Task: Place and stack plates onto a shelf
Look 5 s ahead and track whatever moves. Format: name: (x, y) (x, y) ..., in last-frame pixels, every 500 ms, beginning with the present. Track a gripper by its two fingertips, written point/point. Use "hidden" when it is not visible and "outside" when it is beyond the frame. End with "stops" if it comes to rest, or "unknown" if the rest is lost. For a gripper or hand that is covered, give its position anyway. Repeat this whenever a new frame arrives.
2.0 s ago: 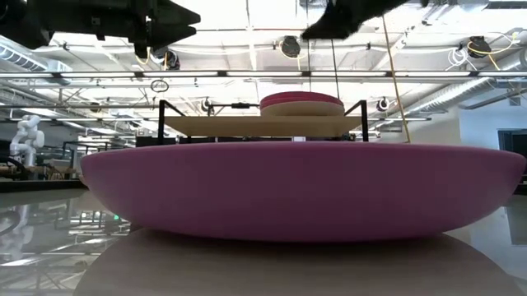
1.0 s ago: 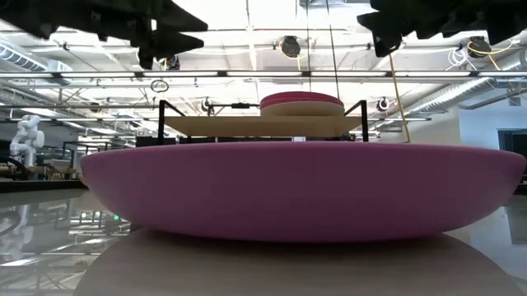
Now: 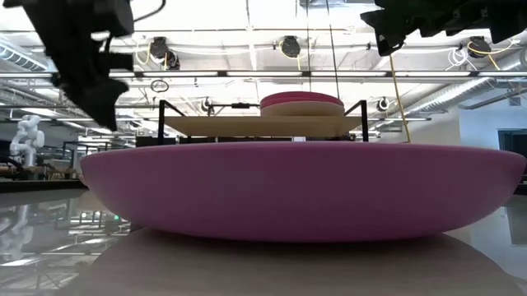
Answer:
peach plate: hidden hidden hidden hidden (113, 172) (113, 146) (140, 102) (218, 59) (267, 56) (284, 73) (301, 90)
robot's left gripper: (107, 126)/(116, 131) (107, 153)/(114, 160) (108, 173)/(111, 183) (113, 179)/(116, 189) (115, 189)/(115, 189) (121, 162)/(121, 162) (146, 100)/(146, 100) (229, 39)/(230, 39) (286, 68)/(286, 69) (290, 85)/(290, 87) (288, 84)/(288, 89)
robot's right gripper: (377, 5)/(362, 20) (372, 10)/(359, 23) (372, 10)/(359, 24) (374, 19)/(361, 31) (374, 19)/(361, 32) (374, 19)/(361, 32) (376, 11)/(363, 24) outside outside outside outside

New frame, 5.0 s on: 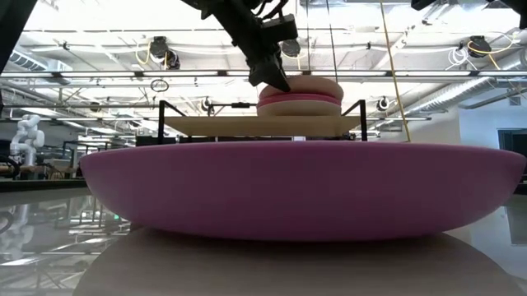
dark green plate: hidden hidden hidden hidden hidden hidden hidden hidden hidden (414, 25) (280, 7)
robot's left gripper: (288, 84)/(288, 89) (282, 50)/(284, 56) (278, 13)/(284, 12) (251, 2)/outside (237, 17)/(243, 9) (237, 15)/(243, 7) (238, 17)/(243, 9) (238, 17)/(243, 9) (238, 18)/(243, 8) outside outside
robot's right gripper: outside outside outside outside outside (430, 48)/(408, 62) outside/(504, 156) outside/(521, 206) (508, 181)/(507, 181) (342, 27)/(342, 28) outside

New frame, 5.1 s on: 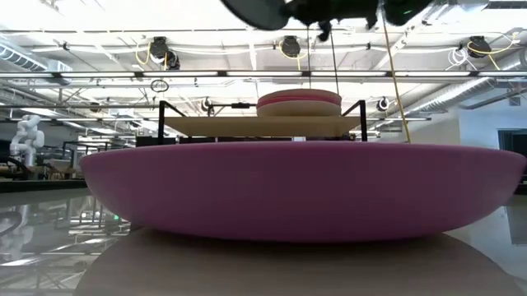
dark green plate: (254, 3) (216, 72) (217, 94) (217, 101) (219, 108) stops
robot's left gripper: outside outside outside outside outside outside (222, 33)/(224, 32) (216, 83)/(204, 87) (203, 137)/(183, 144) (204, 176)/(187, 185) (201, 196)/(191, 202)
robot's right gripper: (280, 8)/(280, 8) (244, 75)/(244, 75) (245, 94)/(245, 94) (248, 100)/(250, 101) (248, 97)/(249, 98) (262, 14)/(262, 16) outside outside outside (363, 2)/(362, 4) (363, 6)/(362, 9)

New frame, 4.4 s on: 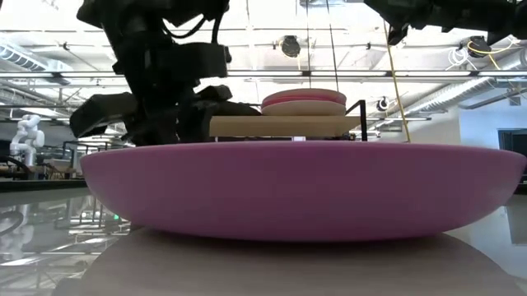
purple plate: hidden hidden hidden (229, 63) (220, 79) (215, 88) (216, 89) (216, 90) (217, 92) (219, 93) (220, 99)
robot's left gripper: (206, 172)/(188, 181) (204, 192)/(190, 200) (205, 152)/(205, 152) (201, 44)/(201, 44) (200, 80)/(200, 80) (202, 80)/(200, 81) (202, 81)/(201, 83) (207, 78)/(206, 79) (206, 77)/(206, 79) (207, 76)/(204, 81) (194, 39)/(194, 48)
robot's right gripper: outside/(362, 2) (363, 6)/(362, 8) (362, 8)/(361, 10) (362, 8)/(360, 10) (362, 8)/(360, 10) (362, 8)/(360, 11) (362, 8)/(360, 11) (362, 8)/(360, 11) (362, 10)/(360, 12) (362, 11)/(360, 14) (362, 15)/(360, 17)

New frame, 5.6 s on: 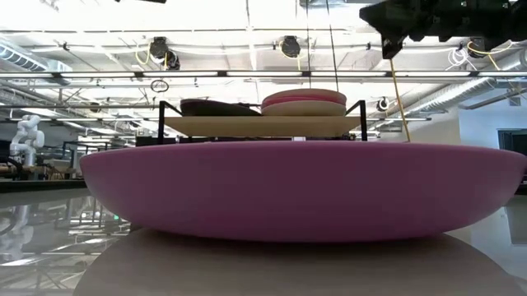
purple plate: (302, 189) (302, 189) (302, 189) (302, 189) (325, 179) (364, 162) (356, 126) (277, 63) (238, 48) (226, 66) (222, 88)
robot's left gripper: (168, 1)/outside (175, 3)/outside (172, 12)/outside (170, 18)/(170, 1) (171, 22)/(171, 5) (171, 23)/(171, 5) (171, 23)/(171, 5) (171, 17)/outside (169, 10)/outside (167, 1)/outside outside
robot's right gripper: (360, 16)/(358, 18) (349, 14)/(346, 17) (337, 91)/(334, 93) (332, 160)/(326, 162) (327, 179)/(313, 185) (334, 198)/(326, 199) (321, 191)/(321, 191) (274, 89)/(274, 89) (264, 32)/(264, 32) (249, 72)/(249, 72) (253, 91)/(253, 91)

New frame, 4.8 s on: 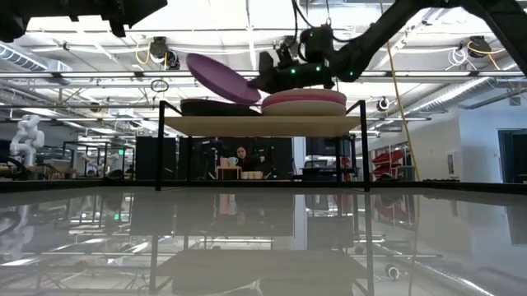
purple plate: (223, 79) (221, 103) stops
dark green plate: hidden hidden hidden hidden hidden hidden hidden hidden (156, 36) (185, 44) (234, 57)
robot's left gripper: outside outside outside (189, 17)/(177, 7) (140, 123)/(105, 113) (100, 150)/(52, 140) (12, 159)/outside outside (97, 107)/(97, 107) (209, 43)/(209, 43) (226, 71)/(226, 71)
robot's right gripper: (247, 82)/(247, 82) (253, 92)/(256, 95) (251, 33)/(253, 42) outside/(294, 2) (344, 11)/(339, 21) (354, 30)/(348, 40) stops

